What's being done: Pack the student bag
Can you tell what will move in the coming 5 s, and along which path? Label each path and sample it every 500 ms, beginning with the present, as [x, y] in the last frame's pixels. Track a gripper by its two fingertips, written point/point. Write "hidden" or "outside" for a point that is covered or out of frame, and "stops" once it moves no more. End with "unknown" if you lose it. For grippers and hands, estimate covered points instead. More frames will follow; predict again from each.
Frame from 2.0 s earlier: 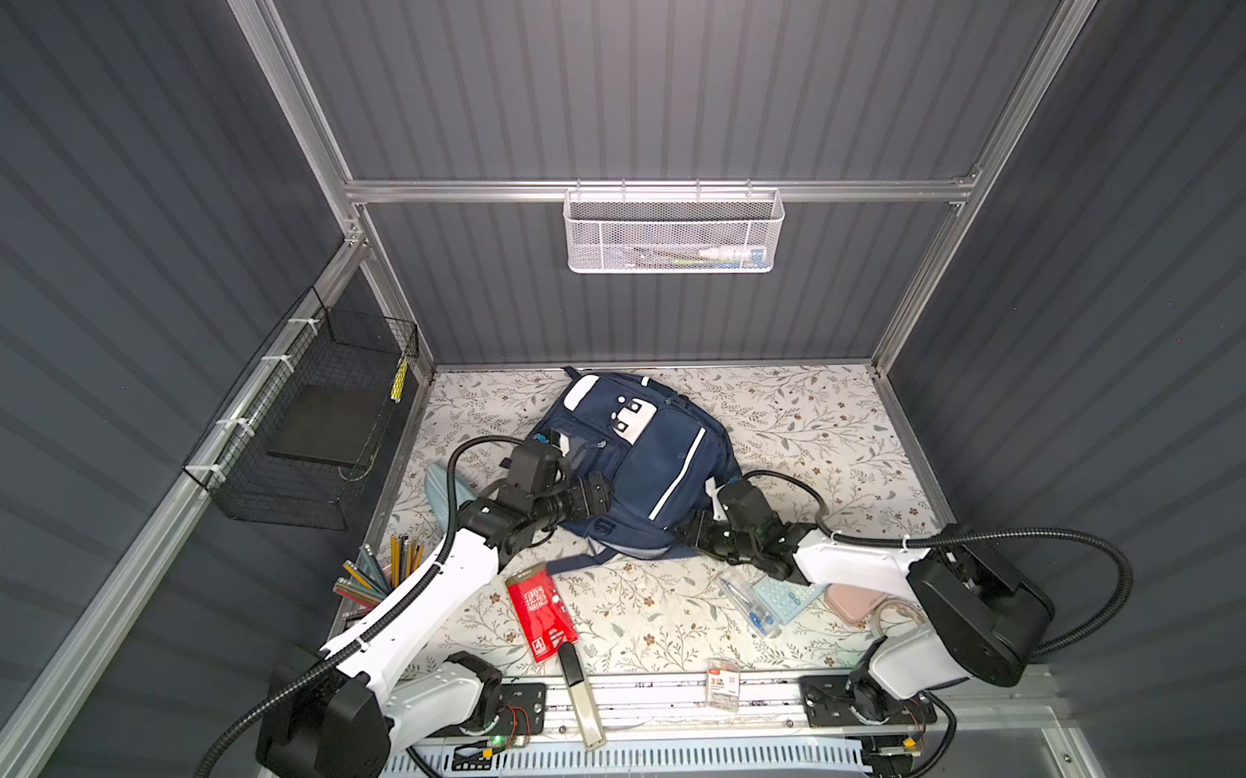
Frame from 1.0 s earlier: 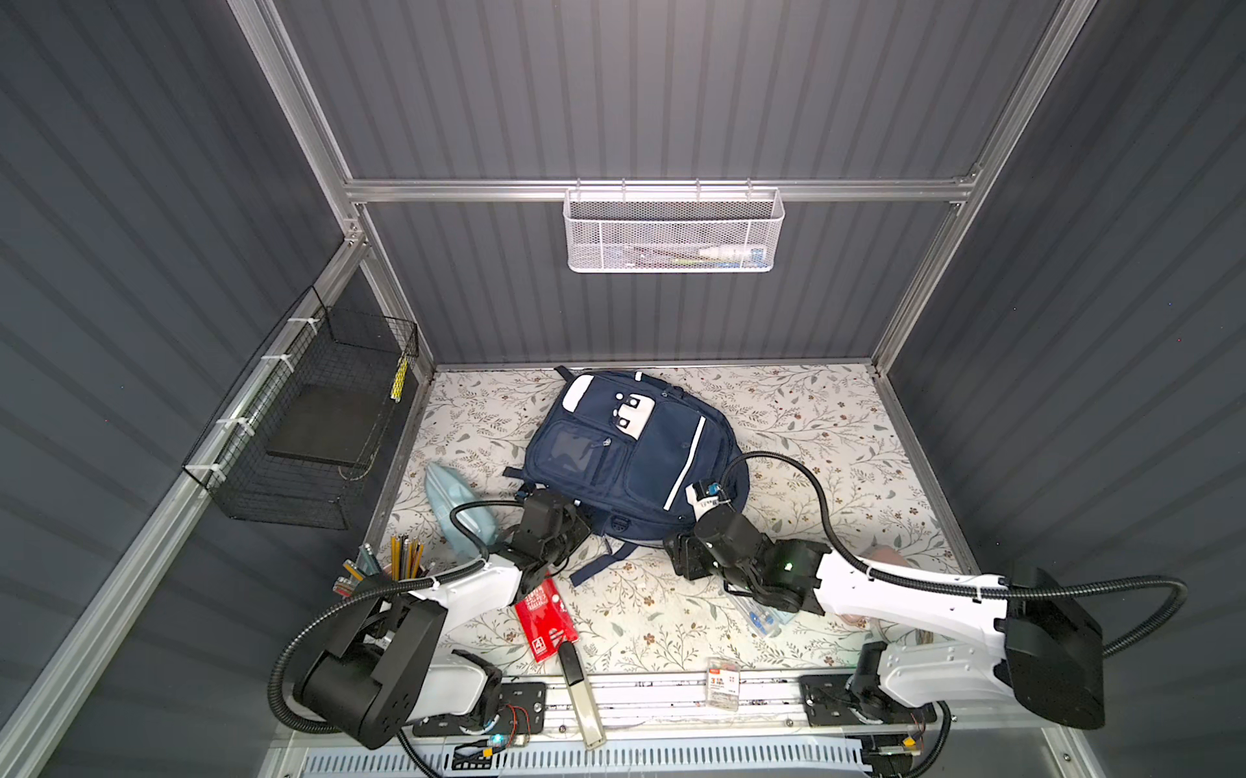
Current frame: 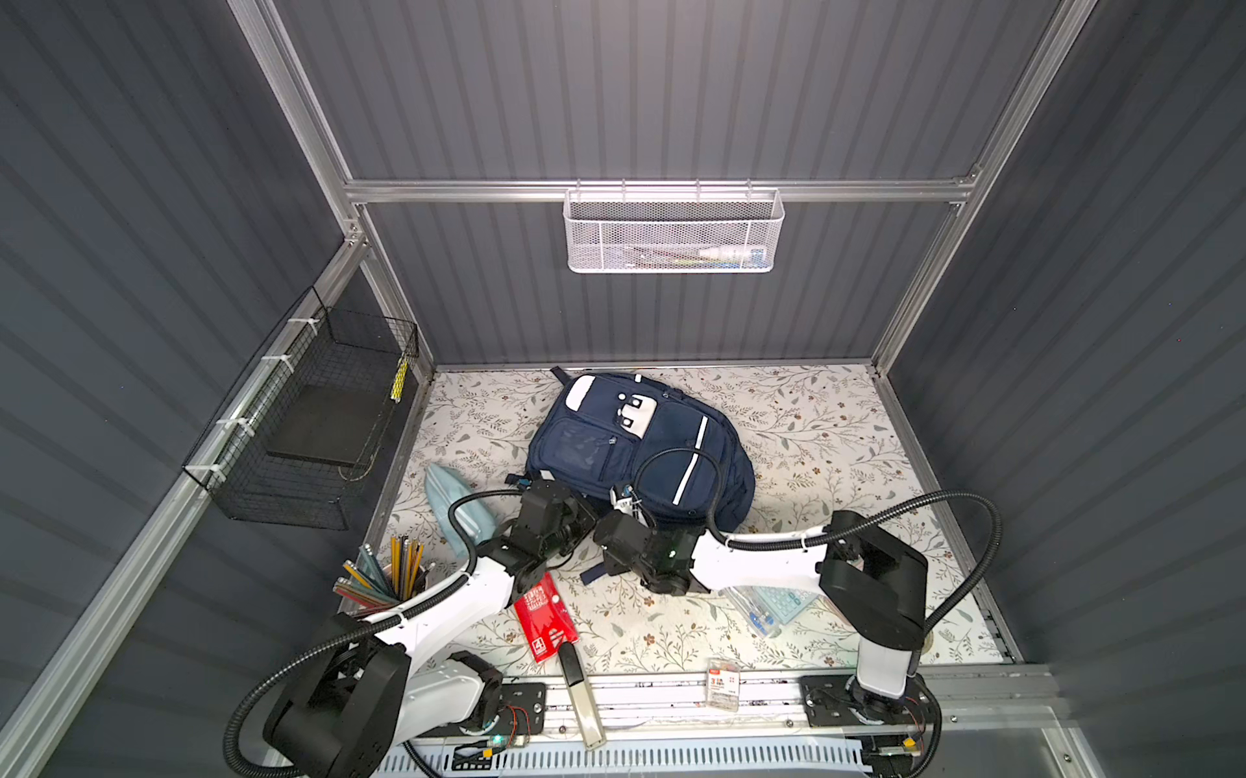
navy blue backpack: [639, 449] [639, 449] [634, 455] [629, 461] [631, 460] [624, 456] [623, 461] [626, 463] [653, 463] stops
robot's left gripper: [597, 506]/[597, 506] [595, 507]/[595, 507] [588, 512]/[588, 512] [581, 508]/[581, 507] [569, 498]/[597, 477] [569, 547]/[595, 520] [585, 529]/[586, 528] [580, 517]/[581, 516] [560, 496]/[587, 478] [574, 529]/[600, 506] [589, 510]/[590, 509]
robot's right gripper: [603, 540]/[626, 534] [611, 524]/[613, 523] [634, 538]/[635, 538] [712, 539]/[713, 539] [674, 556]/[675, 556] [596, 549]/[597, 549] [629, 550]/[629, 550] [720, 509]/[720, 509] [678, 556]/[679, 556] [604, 545]/[605, 544] [654, 547]/[655, 546]

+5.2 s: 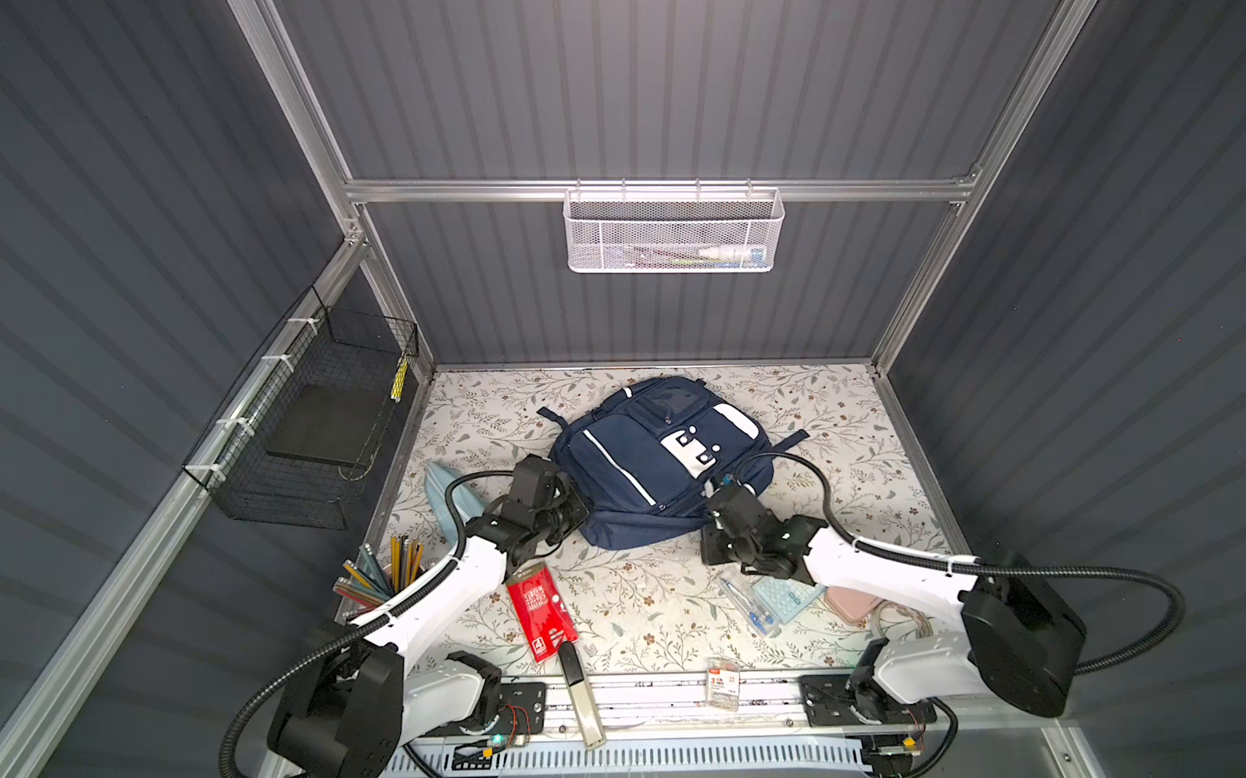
robot's left gripper: [587, 502]/[588, 501] [590, 504]/[593, 502] [555, 483]/[583, 465] [632, 494]/[666, 485] [609, 505]/[638, 492] [592, 499]/[621, 487] [593, 486]/[618, 477] [637, 510]/[659, 499] [649, 516]/[662, 503] [661, 515]/[661, 515] [648, 514]/[648, 514]
robot's right gripper: [705, 537]/[706, 537] [720, 537]/[721, 537] [670, 558]/[697, 549] [720, 502]/[746, 489] [710, 528]/[716, 502] [700, 534]/[701, 511] [693, 514]/[693, 514] [682, 520]/[682, 520] stops

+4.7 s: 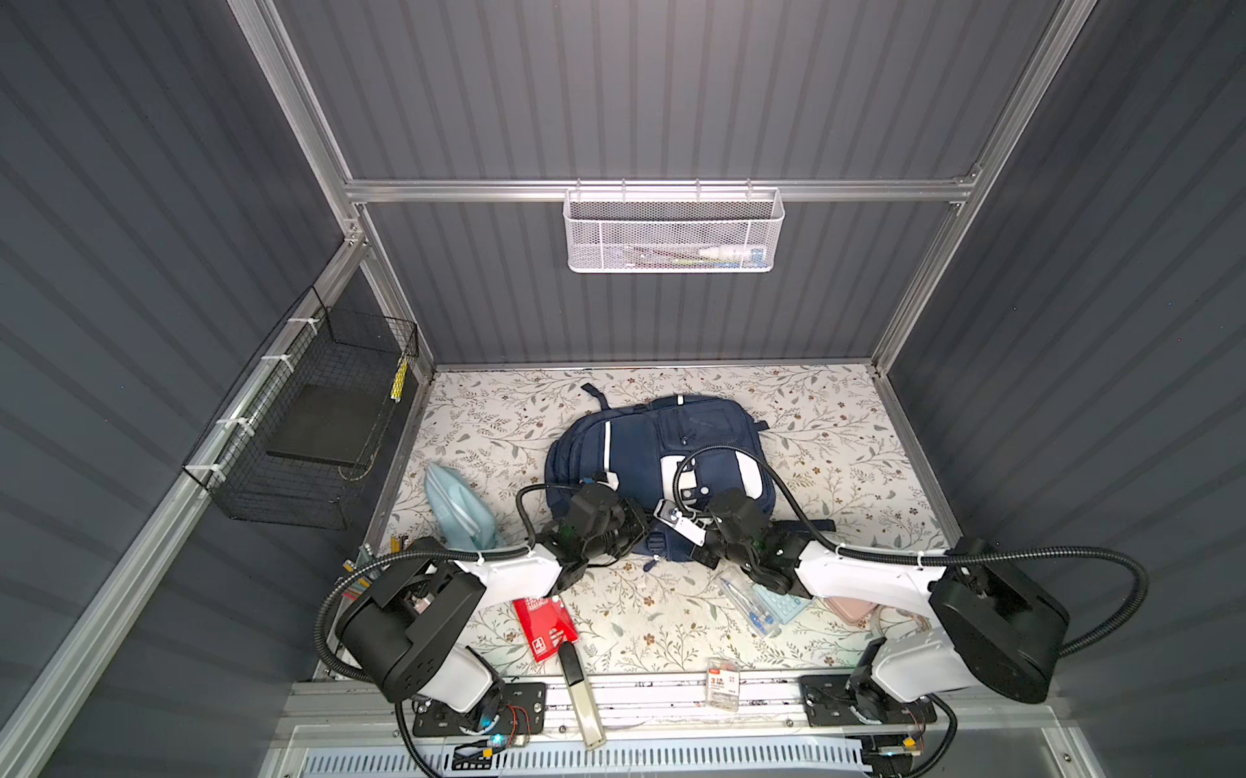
robot's left gripper: [658, 514]/[658, 514] [640, 516]/[640, 516] [644, 515]/[663, 509] [650, 526]/[657, 525] [637, 530]/[653, 532] [644, 531]/[646, 532] [635, 518]/[637, 518] [631, 526]/[645, 528] [620, 532]/[640, 537] [637, 531]/[644, 535] [639, 530]/[640, 531]

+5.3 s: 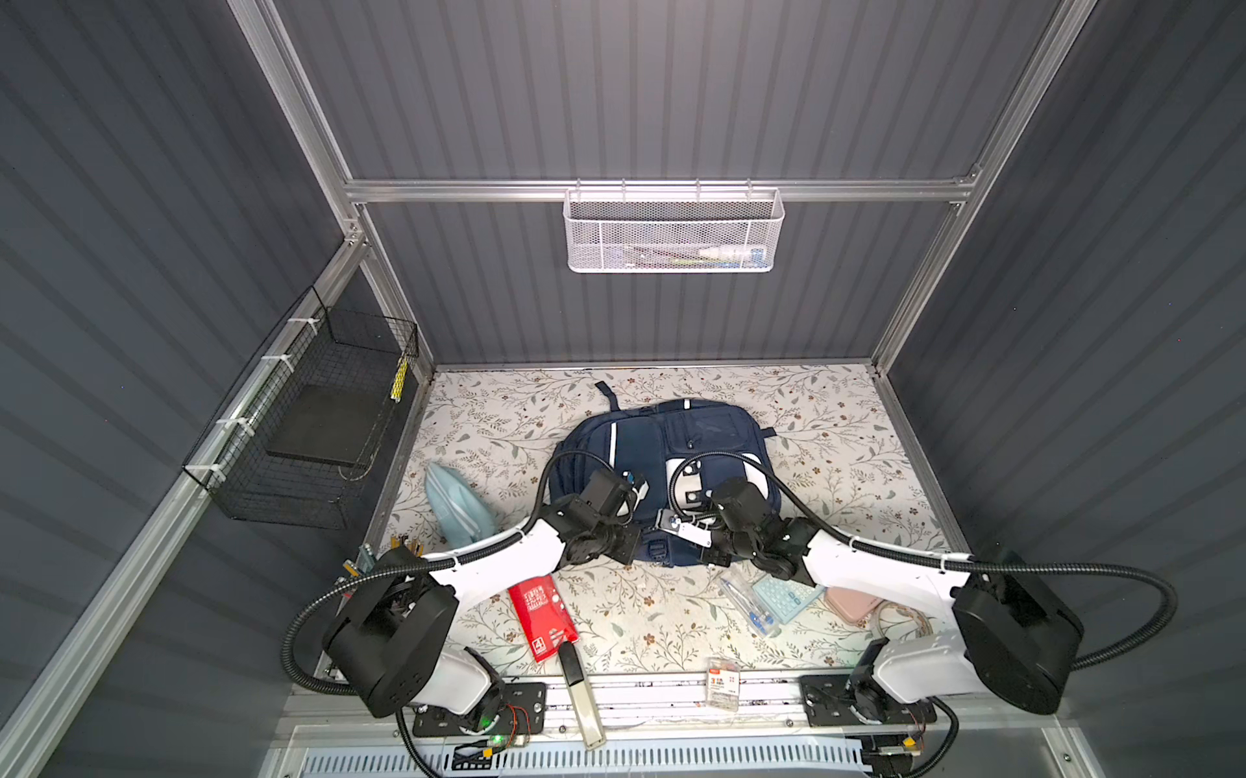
robot's left gripper: [630, 535]/[639, 539] [629, 535]/[645, 542] [628, 535]/[643, 541] [632, 517]/[647, 519] [645, 522]/[664, 525] [652, 524]/[662, 529] [664, 528]/[664, 529] [653, 522]/[654, 522] [638, 513]/[639, 513] stops
robot's right gripper: [682, 532]/[684, 523] [670, 534]/[672, 514] [665, 538]/[665, 523] [671, 519]/[671, 518] [674, 520]/[674, 519] [676, 521]/[676, 520] [684, 522]/[684, 521] [678, 514]/[679, 513] [678, 523]/[685, 497] [670, 515]/[676, 490] [663, 500]/[663, 499]

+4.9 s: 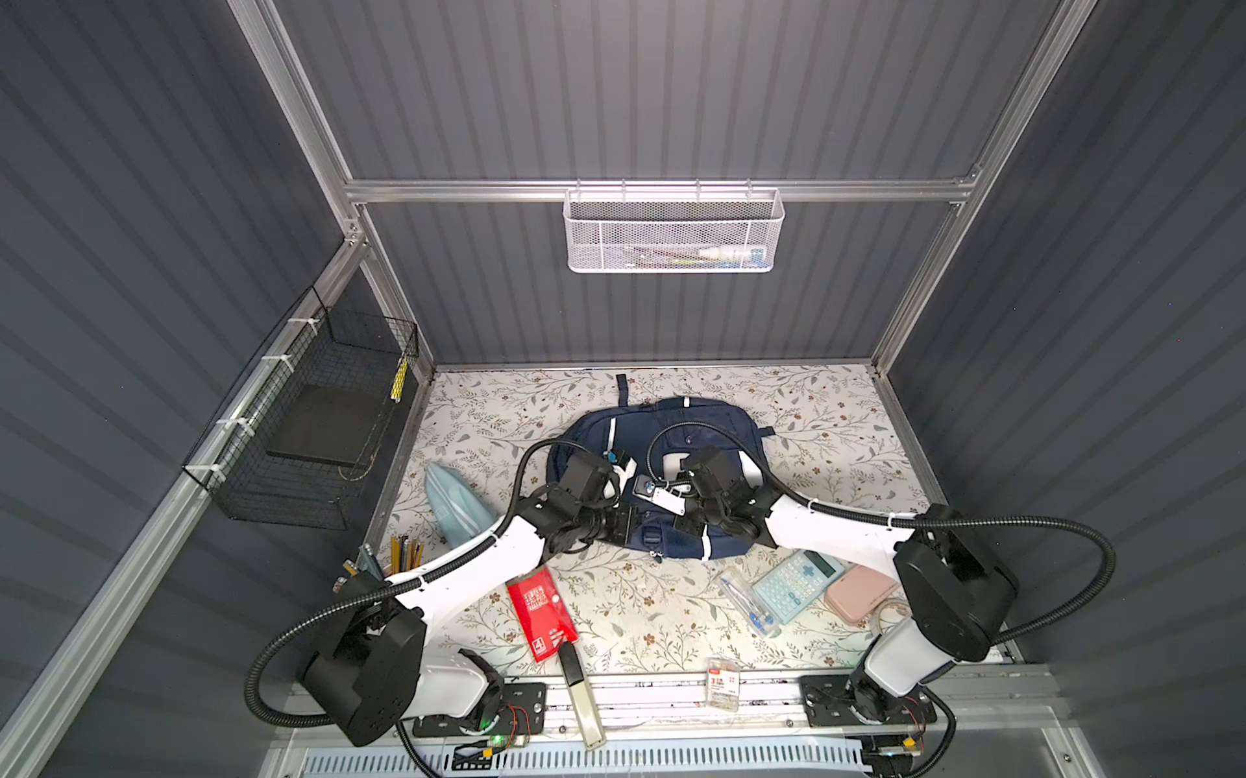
navy blue backpack: [662, 477] [666, 475] [687, 478] [695, 478] [693, 478] [693, 478] [693, 478] [693, 478] [692, 480] stops
robot's left gripper: [640, 521]/[641, 521] [644, 522]/[645, 522] [643, 517]/[653, 518] [651, 508]/[675, 513] [674, 517]/[689, 522] [678, 520]/[682, 521] [677, 520]/[678, 520] [674, 523]/[674, 523] [666, 524]/[667, 525] [636, 520]/[637, 520] [639, 518]/[640, 518]
robot's right gripper: [662, 501]/[662, 500] [672, 489]/[672, 488] [692, 475]/[693, 474] [694, 481]/[694, 481] [693, 483]/[693, 483] [691, 485]/[691, 485] [692, 488]/[692, 487] [677, 518]/[684, 497] [685, 521]/[685, 521] [694, 524]/[694, 524] [668, 527]/[674, 507]

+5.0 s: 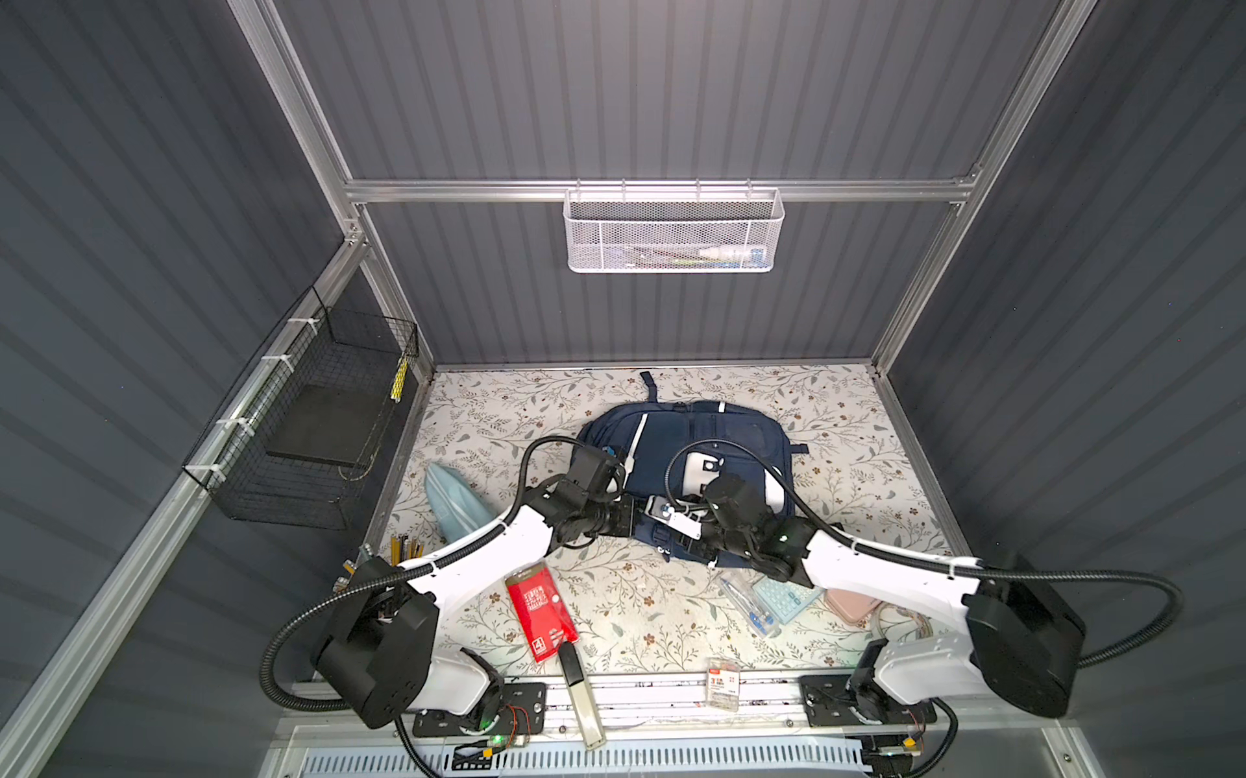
robot's left gripper: [639, 518]/[640, 518] [629, 515]/[630, 515] [606, 499]/[607, 499] [614, 484]/[615, 484] [655, 512]/[656, 512] [636, 502]/[637, 502] [596, 478]/[596, 478] [634, 520]/[636, 520] [629, 517]/[630, 517] [609, 493]/[610, 493] [605, 488]/[606, 488]
robot's right gripper: [668, 527]/[674, 507] [658, 510]/[659, 509] [688, 510]/[689, 508] [700, 493]/[707, 482] [674, 521]/[685, 495] [681, 512]/[682, 511] [701, 501]/[702, 499] [662, 515]/[675, 483] [663, 501]/[664, 500] [700, 502]/[700, 501] [666, 492]/[673, 471]

